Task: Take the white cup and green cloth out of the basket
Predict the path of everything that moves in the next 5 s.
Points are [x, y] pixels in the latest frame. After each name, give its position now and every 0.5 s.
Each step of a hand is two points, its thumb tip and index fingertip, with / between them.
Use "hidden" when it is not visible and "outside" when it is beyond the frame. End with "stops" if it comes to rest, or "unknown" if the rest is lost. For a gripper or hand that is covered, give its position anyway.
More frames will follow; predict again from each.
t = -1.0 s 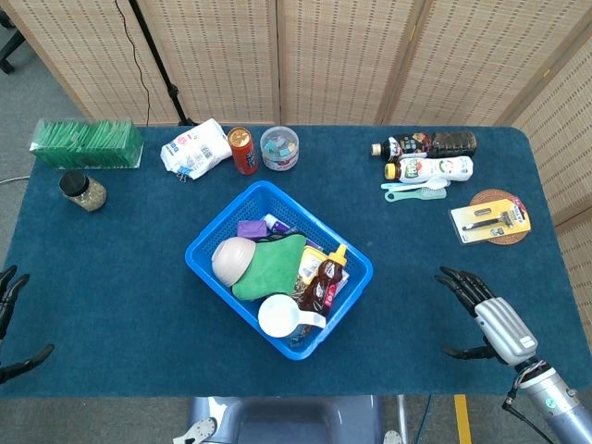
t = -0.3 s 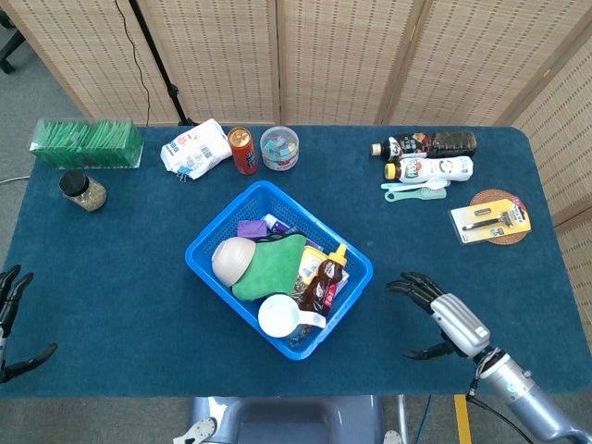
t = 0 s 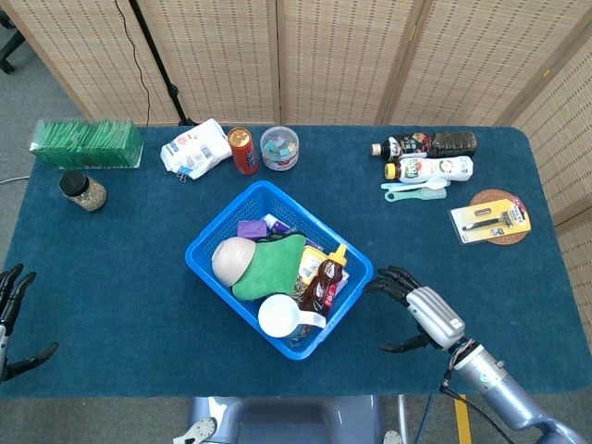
white cup with handle: [289, 318] [289, 318] [289, 318] [289, 318] [293, 320] [319, 295] [373, 250] [431, 224] [423, 232] [418, 262] [402, 289]
right robot hand: [379, 348]/[364, 290] [343, 345]/[333, 295] [320, 341]/[313, 299] [310, 335]/[304, 304] [314, 319]/[306, 299] [338, 289]/[330, 271] [389, 246]/[385, 227] [440, 220]/[439, 201] [436, 230]/[431, 195] [432, 250]/[425, 190] [440, 243]/[425, 181]

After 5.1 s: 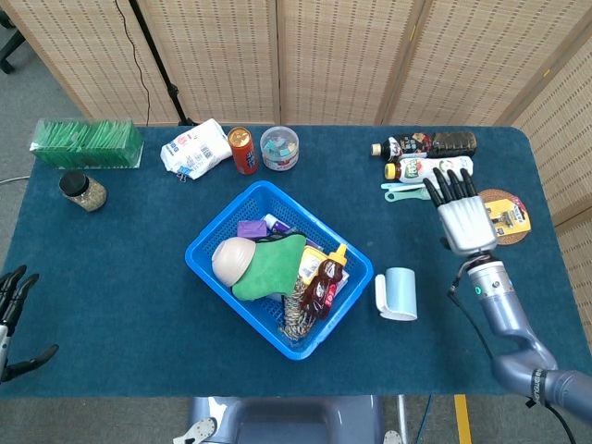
white cup with handle: [398, 294] [384, 294] stops
green cloth: [270, 268] [270, 268] [270, 268] [270, 268] [268, 269] [268, 267] [272, 262] [327, 194] [386, 197] [397, 203] [397, 203]
left robot hand: [57, 346]/[38, 275] [58, 344]/[40, 273] [58, 344]/[39, 272] [55, 343]/[35, 271] [55, 343]/[35, 270] [56, 343]/[35, 271] [55, 342]/[34, 270] [56, 344]/[37, 272] [58, 344]/[39, 273] [59, 344]/[40, 273] [46, 347]/[20, 277]
right robot hand: [442, 241]/[425, 179] [404, 254]/[392, 182] [341, 289]/[309, 225] [317, 306]/[277, 243] [301, 290]/[271, 243] [292, 273]/[271, 247] [294, 250]/[277, 228] [354, 191]/[344, 162] [408, 194]/[398, 164] [425, 217]/[426, 154] [440, 248]/[438, 179]

